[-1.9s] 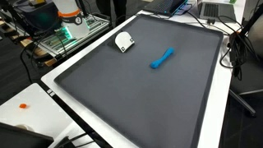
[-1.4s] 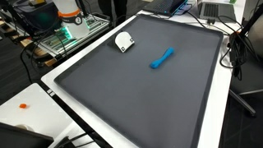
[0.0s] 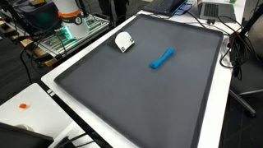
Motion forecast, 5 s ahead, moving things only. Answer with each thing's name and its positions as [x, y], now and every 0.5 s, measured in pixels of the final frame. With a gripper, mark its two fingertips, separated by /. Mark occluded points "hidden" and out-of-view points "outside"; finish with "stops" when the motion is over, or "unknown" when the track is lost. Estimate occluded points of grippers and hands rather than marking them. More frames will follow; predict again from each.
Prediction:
white dough scraper: [124, 42] [124, 42] [124, 42] [124, 42] [124, 42] [124, 42] [125, 42] [125, 41] [126, 41] [128, 40] [135, 29]
gripper: [110, 4]/[127, 4] [113, 14]/[129, 16] [114, 23]/[129, 26] [117, 28]/[131, 31] [119, 31]/[132, 35] [119, 34]/[133, 37] [121, 37]/[130, 39] [123, 38]/[128, 39] [128, 39]/[128, 39] [130, 38]/[130, 38] [137, 27]/[137, 27]

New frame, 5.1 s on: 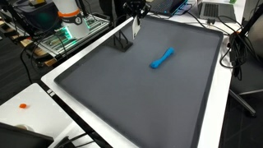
white dough scraper: [136, 27] [149, 17] [156, 14] [159, 14] [169, 19] [174, 28] [175, 36] [175, 40] [175, 43] [175, 45] [175, 46]
gripper: [137, 24]/[138, 25] [147, 12]/[148, 12] [154, 12]/[155, 12] [155, 12]/[156, 12] [166, 18]/[166, 18] [170, 28]/[171, 28] [171, 36]/[171, 35] [171, 39]/[171, 39] [171, 43]/[171, 43] [171, 44]/[171, 44] [171, 46]/[171, 45]

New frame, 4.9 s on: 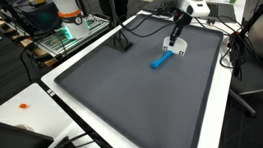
white dough scraper: [175, 46] [174, 47] [173, 48] [171, 47] [173, 43] [176, 40] [174, 43] [173, 45] [172, 47] [171, 49] [170, 51]
gripper: [171, 46]/[171, 45] [170, 47]/[171, 46] [169, 47]/[169, 47] [167, 46]/[167, 46] [169, 43]/[170, 42] [172, 39]/[173, 38] [170, 42]/[170, 41] [169, 45]/[169, 44] [168, 47]/[168, 47] [168, 48]/[168, 48] [167, 50]/[167, 49]

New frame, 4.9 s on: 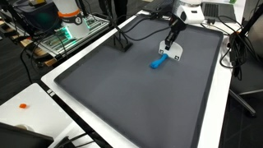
white dough scraper: [171, 51] [170, 51] [169, 50] [169, 46] [168, 44] [168, 45] [167, 48] [167, 51] [168, 53] [168, 54] [167, 55]
gripper: [167, 50]/[167, 49] [166, 50]/[166, 50] [164, 50]/[165, 49] [162, 47]/[162, 47] [165, 42]/[166, 41] [164, 44]/[164, 43] [163, 47]/[164, 47] [163, 51]/[164, 50] [163, 52]/[163, 52] [164, 53]/[164, 52] [163, 54]/[164, 54]

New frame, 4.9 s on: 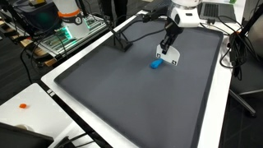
white dough scraper: [168, 55] [167, 56] [164, 55] [161, 53] [163, 50] [164, 49] [164, 51] [164, 53] [163, 55] [162, 58] [160, 58]
gripper: [164, 54]/[164, 53] [163, 55]/[163, 54] [161, 54]/[161, 54] [158, 52]/[158, 52] [158, 49]/[159, 49] [160, 48]/[160, 48] [160, 50]/[160, 50] [159, 53]/[160, 53] [159, 56]/[159, 55] [158, 57]/[158, 57] [156, 58]/[156, 58]

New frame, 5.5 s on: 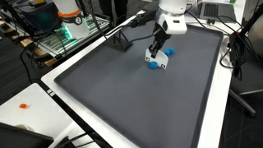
white dough scraper: [157, 58] [154, 55] [152, 47] [148, 37] [142, 32] [136, 34] [130, 36] [125, 38] [124, 39] [124, 41] [125, 42]
gripper: [153, 58]/[153, 57] [149, 55]/[149, 54] [149, 48]/[149, 47] [147, 34]/[147, 34] [139, 28]/[139, 28] [134, 27]/[134, 27] [130, 31]/[131, 31] [127, 35]/[128, 35] [126, 36]/[127, 36] [126, 38]/[127, 38] [127, 39]/[127, 39]

